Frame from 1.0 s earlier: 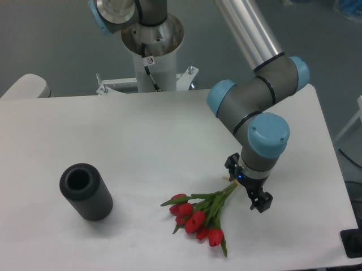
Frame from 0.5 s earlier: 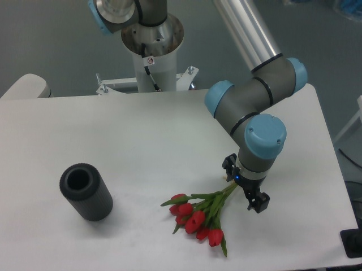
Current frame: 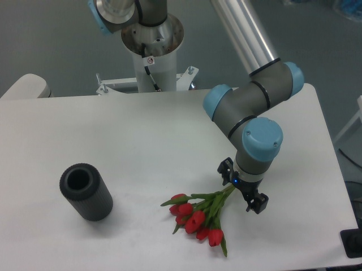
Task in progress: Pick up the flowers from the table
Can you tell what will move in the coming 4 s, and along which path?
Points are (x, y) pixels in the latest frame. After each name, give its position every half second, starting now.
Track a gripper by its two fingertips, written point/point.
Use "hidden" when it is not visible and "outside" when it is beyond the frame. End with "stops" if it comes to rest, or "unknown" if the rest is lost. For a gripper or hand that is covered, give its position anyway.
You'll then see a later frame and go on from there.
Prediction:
bouquet of red tulips: (210, 207) (210, 207) (210, 207) (211, 207) (217, 207) (223, 207) (228, 208) stops
gripper: (249, 209)/(227, 186) (242, 206)/(220, 185) (237, 206)/(215, 185) (228, 211)/(207, 193) (223, 206)/(220, 203) (229, 202)/(228, 202) (234, 203)/(233, 203) stops

